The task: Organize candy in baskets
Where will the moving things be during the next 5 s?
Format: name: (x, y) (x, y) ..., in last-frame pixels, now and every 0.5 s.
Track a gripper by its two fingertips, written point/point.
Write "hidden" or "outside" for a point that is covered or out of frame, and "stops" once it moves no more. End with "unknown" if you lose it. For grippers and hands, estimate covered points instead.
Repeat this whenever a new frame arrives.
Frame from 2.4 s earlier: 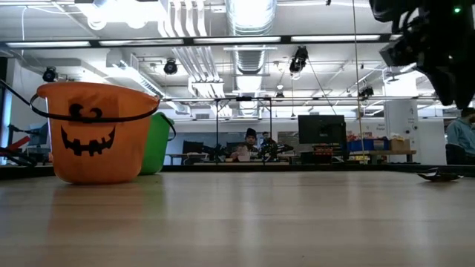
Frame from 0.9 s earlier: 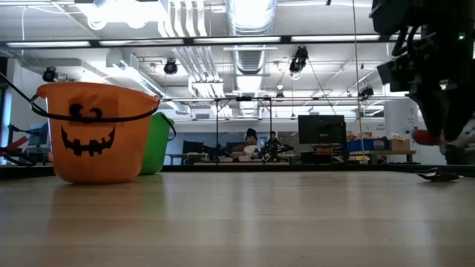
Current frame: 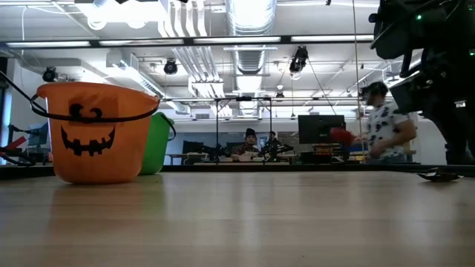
dark candy packet: (439, 176) (439, 176) (439, 176) (439, 176) (439, 176) (439, 176) (444, 176) (446, 176) (447, 175) (447, 171) (420, 146)
robot's right gripper: outside/(467, 154) outside/(471, 154) outside/(470, 163) (467, 160)/(450, 160) (442, 162)/(429, 162) (446, 167)/(433, 167) (445, 174)/(432, 174) (462, 191)/(447, 190) (449, 192)/(448, 192) (440, 180)/(440, 180) (413, 154)/(413, 154)

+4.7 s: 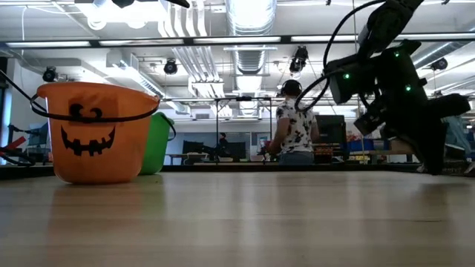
dark candy packet: (447, 168) (381, 110) (320, 35) (307, 4) (294, 2) (289, 2) stops
robot's left gripper: (191, 7)/outside (194, 7)/outside (199, 1)/outside outside outside outside outside outside outside (237, 1)/outside outside
robot's right gripper: (440, 174)/(440, 174) (373, 121)/(373, 121) (284, 16)/(284, 17) outside outside outside outside outside outside outside outside

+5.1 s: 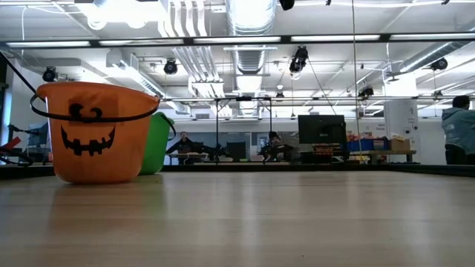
dark candy packet: (286, 1) (286, 1) (289, 1) hidden hidden (161, 23) (148, 43) (146, 67) (148, 75) hidden hidden
robot's left gripper: outside outside outside outside (197, 13)/(197, 13) (151, 28)/(151, 28) (147, 50)/(147, 50) (139, 69)/(139, 69) (138, 80)/(139, 80) (140, 79)/(149, 78) (179, 68)/(185, 61)
robot's right gripper: outside outside outside outside/(249, 1) (255, 4)/(259, 17) (270, 24)/(276, 35) (289, 56)/(298, 60) (300, 65)/(309, 68) (300, 66)/(309, 68) (309, 70)/(317, 72) (366, 63)/(376, 68)

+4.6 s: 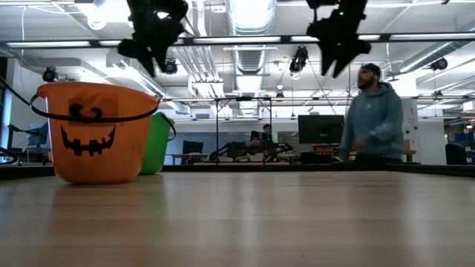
robot's left gripper: (151, 78)/(159, 75) (182, 65)/(188, 58) (201, 41)/(205, 30) (213, 22)/(219, 8) outside outside outside outside outside outside outside
robot's right gripper: (320, 75)/(329, 77) (370, 55)/(380, 62) (441, 1)/(451, 15) outside outside outside outside outside outside outside outside

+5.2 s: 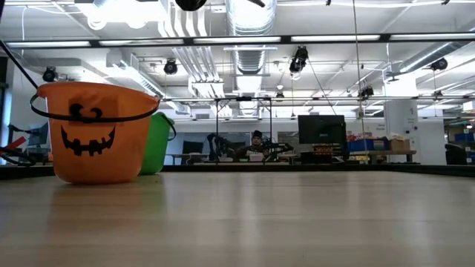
robot's left gripper: (264, 4)/outside (268, 13)/outside (268, 13)/outside (268, 13)/outside (270, 3)/outside outside outside outside outside outside outside
robot's right gripper: outside outside outside outside outside outside (381, 3)/(380, 6) outside outside outside outside

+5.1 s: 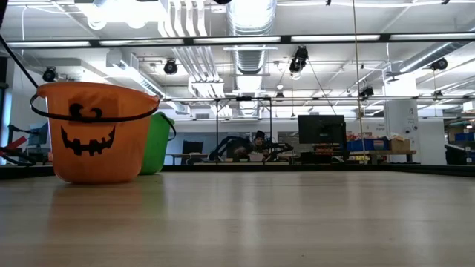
robot's right gripper: outside outside (344, 3)/(340, 13) (388, 13)/(382, 23) (394, 11)/(386, 22) (397, 10)/(389, 22) (418, 5)/(406, 20) outside outside outside outside

